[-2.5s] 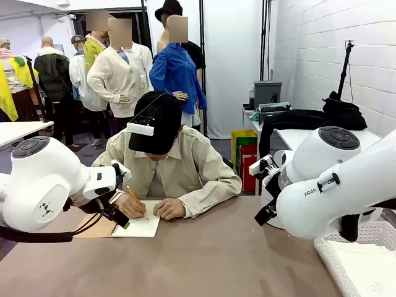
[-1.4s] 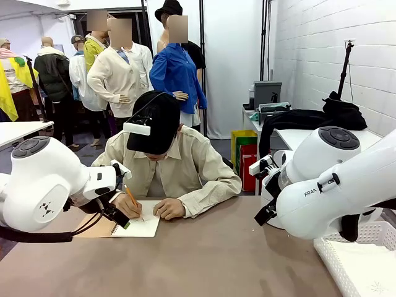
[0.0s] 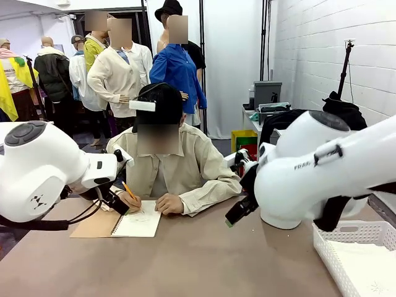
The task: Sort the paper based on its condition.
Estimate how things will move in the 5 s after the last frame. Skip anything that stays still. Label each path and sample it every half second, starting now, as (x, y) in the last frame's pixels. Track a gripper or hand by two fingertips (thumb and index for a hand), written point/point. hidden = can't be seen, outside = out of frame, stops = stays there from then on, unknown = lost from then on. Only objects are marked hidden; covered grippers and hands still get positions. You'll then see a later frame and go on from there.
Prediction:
hand on the left: (140, 204)/(139, 209) (144, 205)/(144, 209) (146, 204)/(145, 208) (148, 202)/(147, 207) (144, 204)/(144, 209) (148, 202)/(147, 206) (143, 204)/(142, 209) (142, 205)/(140, 210) (140, 204)/(138, 210) (141, 203)/(140, 208) (143, 202)/(143, 206)
robot's left gripper: (130, 215)/(113, 200) (126, 210)/(107, 189) (129, 216)/(105, 195) (128, 216)/(105, 194) (128, 215)/(104, 194) (134, 201)/(115, 184) (117, 168)/(101, 155) (106, 150)/(90, 139) (105, 150)/(90, 139) (105, 150)/(90, 139) (105, 146)/(88, 136)
robot's right gripper: (252, 211)/(230, 225) (251, 182)/(231, 195) (259, 148)/(237, 159) (259, 147)/(238, 159) (259, 148)/(238, 159) (250, 150)/(228, 162) (237, 148)/(215, 160) (230, 127)/(207, 137) (230, 126)/(207, 136) stops

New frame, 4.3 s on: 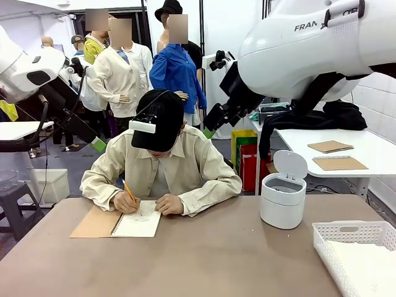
orange pencil: (132, 198) (137, 196) (135, 197) (136, 196) (137, 196) (137, 196) (126, 191) (106, 198) (101, 218) (105, 216) (108, 216)
hand on the left: (139, 204)/(137, 209) (144, 202)/(144, 206) (142, 202)/(141, 207) (143, 202)/(142, 206) (145, 201)/(144, 205) (145, 200)/(145, 205) (137, 196)/(136, 201) (117, 203)/(116, 210) (107, 223)/(106, 231) (111, 223)/(111, 232) (112, 223)/(110, 234)
hand on the right: (157, 202)/(155, 210) (157, 202)/(155, 210) (157, 202)/(155, 210) (157, 202)/(155, 210) (157, 202)/(155, 210) (157, 202)/(155, 210) (155, 203)/(153, 211) (143, 212)/(142, 223) (131, 224)/(129, 236) (134, 221)/(130, 230) (140, 218)/(135, 224)
robot's left gripper: (105, 150)/(90, 139) (105, 149)/(89, 138) (103, 142)/(87, 133) (98, 140)/(81, 132) (99, 142)/(84, 133) stops
robot's right gripper: (230, 126)/(207, 136) (230, 125)/(206, 135) (231, 122)/(207, 130) (236, 121)/(212, 129) (249, 127)/(225, 136) stops

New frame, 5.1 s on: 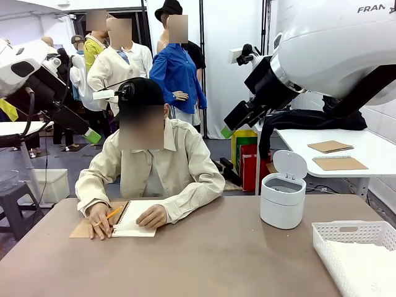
white sheet of notebook paper: (139, 215) (139, 210) (139, 204) (138, 198) (138, 196) (140, 193) (151, 207) (154, 213) (154, 214) (144, 202) (138, 192)
orange pencil: (108, 216) (108, 216) (108, 216) (108, 216) (108, 217) (108, 217) (108, 217) (108, 216) (109, 212) (119, 195) (112, 188)
hand on the left: (113, 223)/(110, 234) (113, 223)/(110, 234) (113, 223)/(110, 234) (113, 223)/(110, 234) (113, 223)/(110, 234) (113, 223)/(110, 234) (113, 223)/(110, 234) (113, 223)/(110, 233) (114, 218)/(109, 227) (123, 197)/(121, 207) (118, 188)/(119, 196)
hand on the right: (142, 218)/(136, 223) (144, 207)/(137, 209) (146, 204)/(140, 208) (148, 201)/(144, 207) (152, 199)/(148, 206) (155, 194)/(153, 200) (160, 197)/(161, 205) (161, 199)/(163, 207) (160, 199)/(163, 208) (157, 195)/(157, 204) (155, 191)/(153, 199)

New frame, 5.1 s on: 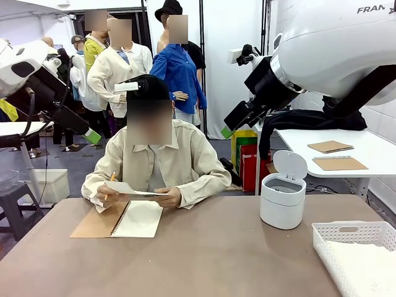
white sheet of notebook paper: (137, 191) (174, 190) (193, 195) (193, 192) (194, 192) (195, 192) stops
orange pencil: (110, 187) (101, 189) (105, 190) (106, 200) (112, 202) (118, 204) stops
hand on the left: (116, 187)/(118, 194) (110, 191)/(107, 197) (113, 193)/(112, 198) (114, 205)/(113, 210) (120, 206)/(119, 213) (124, 208)/(124, 215) stops
hand on the right: (155, 190)/(152, 199) (189, 192)/(181, 200) (198, 192)/(191, 203) (199, 190)/(192, 199) stops
robot's right gripper: (248, 126)/(225, 135) (248, 126)/(225, 135) (248, 126)/(225, 135) (248, 127)/(225, 135) (254, 162)/(229, 153) (247, 190)/(221, 174) (247, 190)/(221, 172) (222, 197)/(204, 172) (215, 205)/(201, 178) (214, 204)/(202, 182) (207, 198)/(203, 191)

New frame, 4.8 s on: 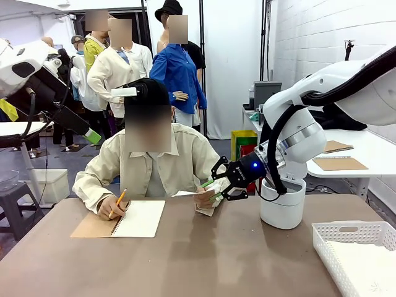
white sheet of notebook paper: (197, 192) (198, 192) (199, 190) (217, 182) (245, 169) (295, 193) (344, 217) (373, 232) (370, 237) (362, 248) (364, 252)
orange pencil: (118, 204) (118, 204) (117, 203) (113, 205) (108, 209) stops
hand on the left: (124, 208)/(124, 215) (124, 208)/(124, 215) (124, 208)/(124, 215) (121, 210)/(120, 217) (115, 214)/(115, 221) stops
hand on the right: (200, 188)/(194, 197) (200, 188)/(194, 197) (200, 189)/(194, 197) (194, 193)/(190, 202) (185, 201)/(183, 210) (191, 197)/(188, 205) (197, 192)/(194, 200) (200, 189)/(197, 197) stops
robot's right gripper: (209, 201)/(202, 188) (205, 195)/(205, 194) (205, 193)/(205, 193) (204, 176)/(204, 176) (238, 157)/(238, 157) (314, 162)/(313, 162) (359, 215)/(358, 215) (382, 229)/(382, 229) (374, 231)/(374, 231) (360, 245)/(360, 245) (366, 247)/(365, 247)

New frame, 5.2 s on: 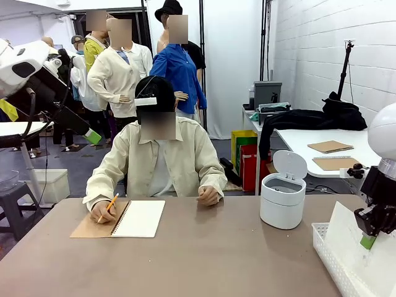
white sheet of notebook paper: (365, 253) (367, 255) (373, 259) (373, 269) stops
orange pencil: (108, 209) (110, 208) (110, 209) (107, 203) (114, 203) (125, 203) (131, 202) stops
hand on the left: (115, 213)/(114, 220) (116, 214)/(115, 221) (117, 215)/(115, 221) (112, 209)/(108, 217) (120, 207)/(117, 215) (131, 207)/(130, 213) (137, 206)/(137, 212) (139, 206)/(139, 212) (139, 207)/(139, 212) (138, 207)/(137, 213) (136, 207)/(134, 213)
hand on the right: (200, 191)/(197, 199) (200, 191)/(197, 199) (200, 192)/(197, 200) (196, 193)/(194, 201) (184, 199)/(178, 210) (169, 206)/(159, 221) (161, 209)/(151, 224) stops
robot's right gripper: (368, 248)/(367, 248) (374, 248)/(364, 248) outside/(375, 245) outside/(383, 209) outside/(378, 202) (378, 187)/(352, 195) (293, 149)/(278, 162) (244, 126)/(233, 137) (230, 118)/(218, 126) stops

